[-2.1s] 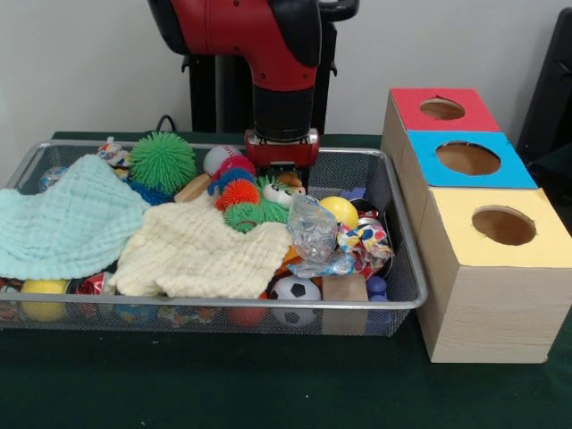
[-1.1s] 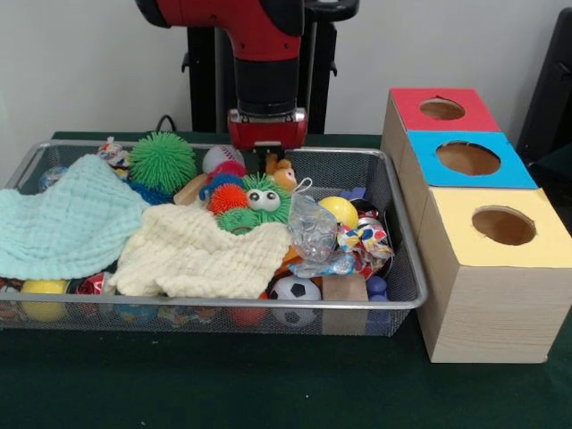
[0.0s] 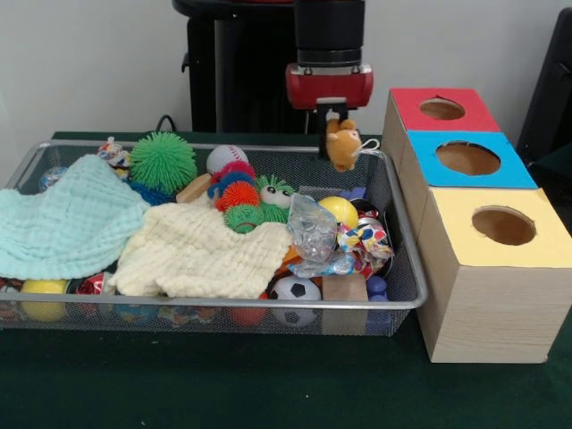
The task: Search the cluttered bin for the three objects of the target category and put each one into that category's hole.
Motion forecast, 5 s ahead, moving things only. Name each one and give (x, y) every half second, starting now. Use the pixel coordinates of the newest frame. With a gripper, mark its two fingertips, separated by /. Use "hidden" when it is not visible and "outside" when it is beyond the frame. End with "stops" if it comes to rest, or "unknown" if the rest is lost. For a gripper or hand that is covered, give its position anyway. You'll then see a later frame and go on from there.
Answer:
small brown plush animal: (343, 145) (409, 117) (443, 100) (436, 108) (436, 109) (436, 109) (436, 108) (438, 105) (439, 94) (431, 89) (416, 93)
gripper: (326, 160)/(325, 160) (387, 136)/(386, 136) (430, 112)/(429, 112) (418, 124)/(417, 124) (419, 124)/(418, 124) (419, 124)/(418, 124) (419, 123)/(418, 123) (420, 121)/(419, 121) (426, 107)/(425, 107) (418, 104)/(417, 104) (402, 103)/(401, 103)

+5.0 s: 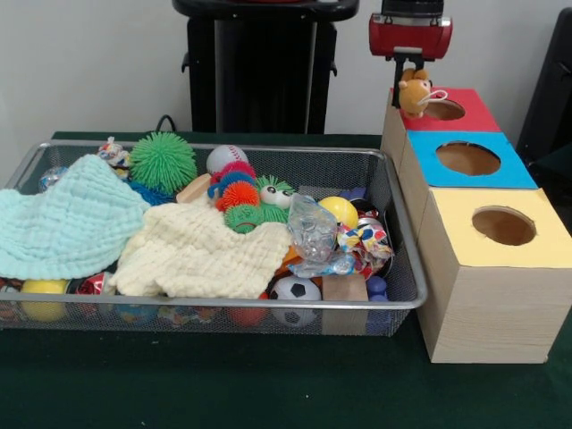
small brown plush animal: (415, 93) (412, 99) (412, 99) (413, 99) (417, 96) (457, 67) (477, 50) (466, 64) (447, 96) (443, 103) (444, 102)
gripper: (402, 105)/(401, 105) (400, 113)/(399, 113) (401, 112)/(400, 112) (403, 112)/(402, 112) (407, 109)/(406, 109) (449, 85)/(448, 84) (464, 60)/(463, 60) (454, 73)/(453, 73) (432, 109)/(431, 109) (430, 115)/(429, 115) (430, 115)/(429, 115)

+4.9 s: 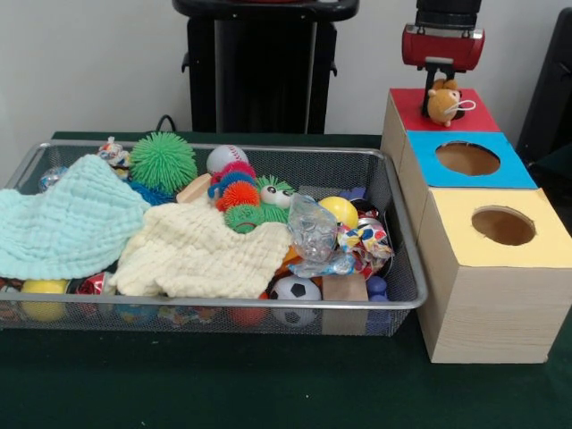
gripper: (430, 115)/(429, 115) (430, 115)/(430, 115) (431, 116)/(430, 115) (431, 115)/(430, 115) (431, 115)/(430, 115) (452, 116)/(431, 114) (457, 117)/(428, 114) (457, 117)/(428, 114) (455, 97)/(428, 93) (466, 52)/(438, 48) (467, 33)/(439, 30)

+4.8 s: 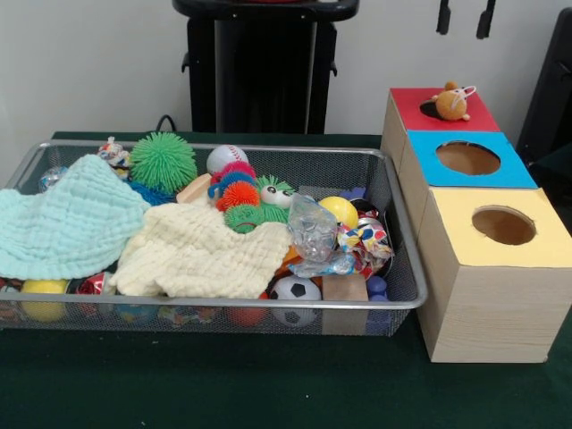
gripper: (470, 35)/(441, 32) (448, 31)/(448, 31) (436, 43)/(436, 43) (410, 72)/(410, 72) (415, 93)/(415, 93) (445, 86)/(445, 86) (467, 71)/(467, 71) (462, 72)/(462, 72) (452, 81)/(452, 81) (440, 101)/(440, 101) (437, 109)/(437, 109)

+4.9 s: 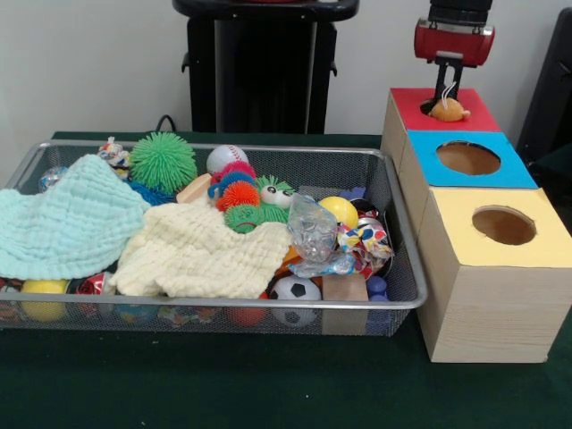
small brown plush animal: (448, 110) (447, 115) (446, 125) (445, 128) hidden hidden hidden hidden hidden hidden hidden
gripper: (438, 108)/(438, 108) (434, 122)/(434, 122) (431, 143)/(431, 143) (431, 141)/(431, 141) (440, 106)/(440, 106) (443, 65)/(443, 65) (435, 55)/(435, 55) (369, 53)/(369, 53) (255, 62)/(240, 59) (221, 80)/(189, 75) (162, 116)/(132, 113)

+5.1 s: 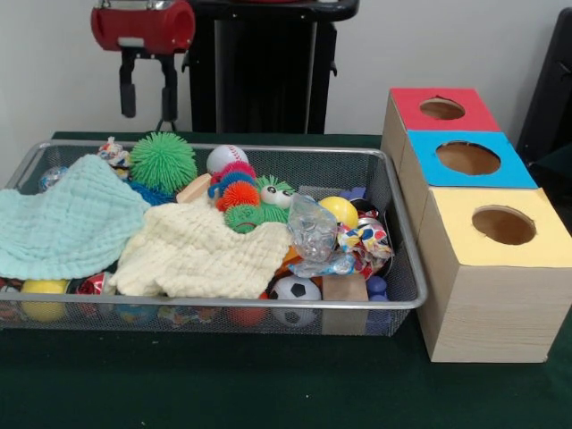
cream cloth: (199, 252) (199, 252) (199, 252) (200, 252) (202, 252) (206, 251) (203, 245) (191, 215) (225, 177) (268, 161) (298, 151)
light blue cloth: (70, 223) (70, 223) (70, 223) (70, 224) (70, 225) (70, 225) (70, 225) (70, 221) (86, 222) (94, 225) (94, 225)
gripper: (159, 119)/(128, 115) (156, 142)/(125, 139) (166, 193)/(134, 191) (164, 239)/(132, 237) (159, 281)/(128, 279) (145, 278)/(145, 278) (144, 271)/(144, 271) (156, 168)/(156, 168) (225, 118)/(225, 118) (308, 109)/(308, 109) (357, 96)/(357, 96)

